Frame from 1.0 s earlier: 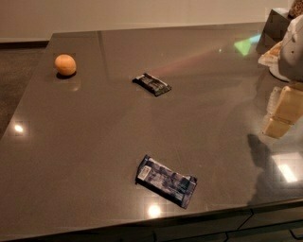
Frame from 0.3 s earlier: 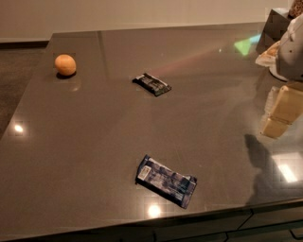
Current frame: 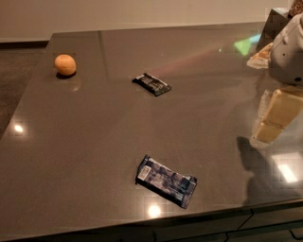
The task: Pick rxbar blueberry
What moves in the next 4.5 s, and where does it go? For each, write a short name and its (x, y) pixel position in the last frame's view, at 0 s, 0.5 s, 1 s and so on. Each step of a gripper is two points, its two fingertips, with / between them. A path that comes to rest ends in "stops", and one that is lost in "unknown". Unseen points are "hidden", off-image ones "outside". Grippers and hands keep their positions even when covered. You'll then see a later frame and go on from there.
blue snack bar: (166, 181) (166, 181) (166, 181) (166, 181) (166, 181) (166, 181) (166, 181) (166, 181) (165, 179) (163, 164)
robot gripper: (255, 144)/(248, 64) (232, 170)/(222, 83) (208, 195)/(198, 106) (186, 206)/(181, 119) (171, 216)/(169, 131) (165, 211)/(165, 140) (159, 207)/(160, 149) (156, 201)/(158, 158) (158, 192)/(160, 167) (154, 177)/(156, 153)

